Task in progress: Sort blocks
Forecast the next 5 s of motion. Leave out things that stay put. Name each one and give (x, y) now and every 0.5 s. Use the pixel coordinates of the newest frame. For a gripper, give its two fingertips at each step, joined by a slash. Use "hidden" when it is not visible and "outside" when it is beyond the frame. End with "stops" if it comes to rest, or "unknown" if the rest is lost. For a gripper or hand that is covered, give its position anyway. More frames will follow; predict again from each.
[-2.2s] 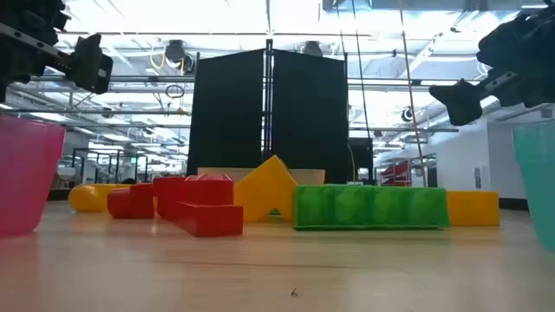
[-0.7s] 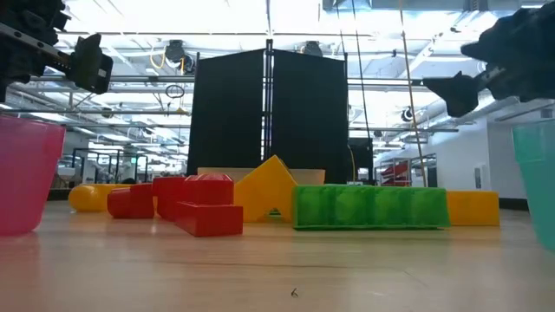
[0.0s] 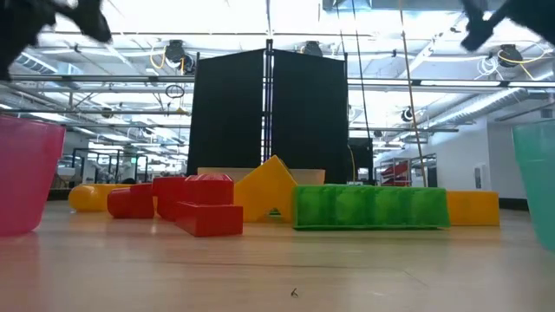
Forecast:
long green block: hidden hidden hidden hidden hidden hidden hidden (432, 124) (487, 36) hidden hidden
robot's right gripper: outside outside outside (402, 5)/(411, 45) (393, 123)/(408, 135) (401, 207)/(410, 194) (390, 220)/(396, 216) (398, 139)/(406, 143) outside outside outside/(497, 43)

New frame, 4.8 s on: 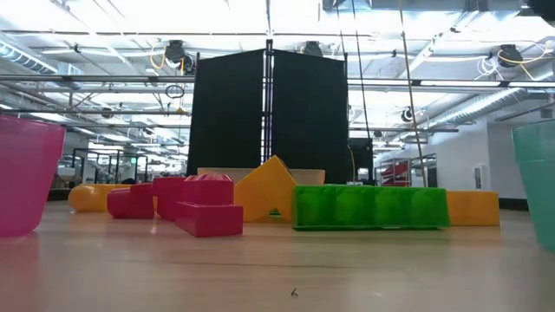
yellow stepped block: (267, 192) (267, 192) (267, 192) (267, 192) (268, 192) (269, 192) (270, 192) (270, 192) (270, 192) (274, 192) (292, 192)
robot's right gripper: outside (368, 50)/(355, 82) (381, 204)/(343, 200) (381, 243)/(368, 237) (374, 73)/(371, 84) outside outside (549, 31)/(522, 66) (296, 97)/(287, 109) (290, 144)/(263, 145) (321, 203)/(295, 192)

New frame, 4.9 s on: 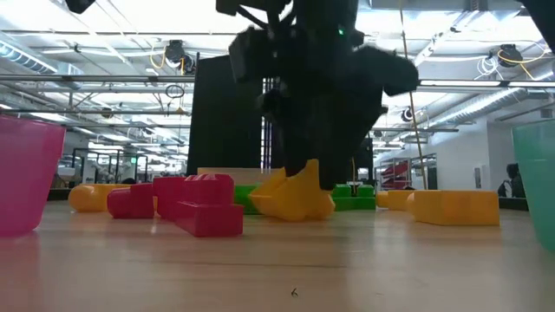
yellow stepped block: (292, 193) (290, 187) (280, 183) (262, 183) (243, 182) (236, 182) (236, 182) hidden hidden (236, 182) (236, 182)
red studded block: (208, 207) (208, 207) (208, 207) (208, 207) (208, 207) (208, 207) (212, 207) (220, 206) (245, 205) (178, 84) hidden
robot's left gripper: outside outside outside (115, 19)/outside (116, 31)/outside stops
robot's right gripper: (324, 200)/(294, 191) (304, 196)/(303, 195) (238, 97)/(238, 97) (257, 116)/(257, 116) (257, 133)/(264, 134) (213, 68)/(226, 86) (172, 90)/(217, 118) (167, 198)/(219, 216) (226, 232)/(247, 235) (150, 102)/(172, 115) outside/(44, 3)

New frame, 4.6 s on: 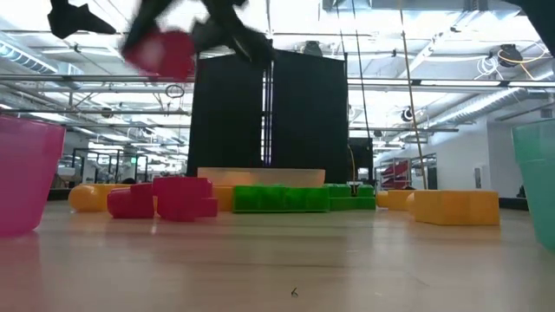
red studded block: (193, 199) (193, 199) (193, 199) (193, 199) (193, 199) (193, 199) (204, 199) (212, 198) stops
robot's right gripper: (131, 57)/(152, 73) outside/(9, 8) outside outside outside (158, 109)/(196, 125) (150, 193)/(194, 199) (175, 206)/(178, 206) (129, 83)/(130, 84) outside outside

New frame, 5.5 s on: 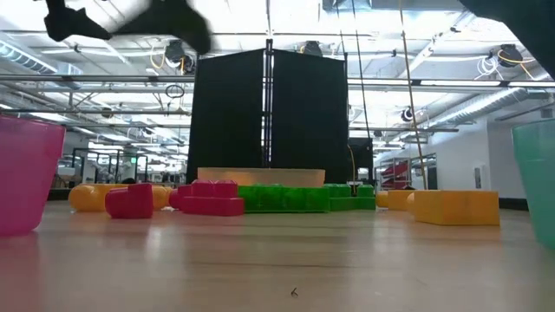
red studded block: (212, 198) (212, 198) (206, 198) (205, 198) (90, 49) (26, 42) hidden hidden hidden hidden hidden
long green block: (281, 199) (281, 199) (300, 198) (316, 200) stops
robot's right gripper: outside/(94, 40) (180, 146)/(202, 151) (198, 215)/(218, 211) (206, 215)/(218, 213) (75, 65)/(94, 80) outside outside (75, 55)/(108, 82) (88, 142)/(137, 161) (106, 176)/(153, 184) (124, 187)/(169, 192)

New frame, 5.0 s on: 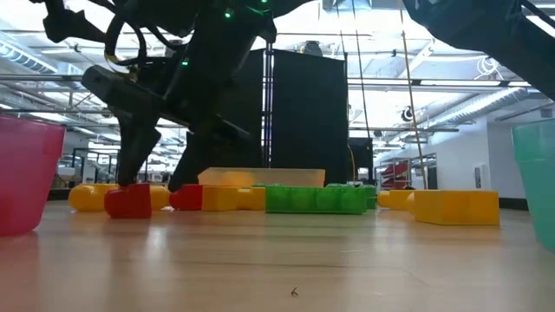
red block: (128, 201) (151, 198) (156, 174) (84, 83) (14, 7) hidden hidden hidden hidden hidden hidden
robot's left gripper: (109, 42)/(106, 8) (109, 42)/(106, 8) (109, 42)/(106, 8) (109, 42)/(106, 8) (109, 42)/(106, 8) (109, 42)/(106, 8) (108, 42)/(105, 8) (105, 46)/(101, 15) (105, 46)/(101, 15) (106, 46)/(103, 16) (102, 52)/(100, 24)
robot's right gripper: (124, 187)/(169, 192) (143, 226)/(180, 225) (151, 215)/(170, 215) (74, 69)/(97, 84) outside outside (266, 14)/(278, 51) (461, 60)/(441, 72) (495, 160)/(457, 164) (449, 208)/(415, 198) (443, 237)/(421, 225)

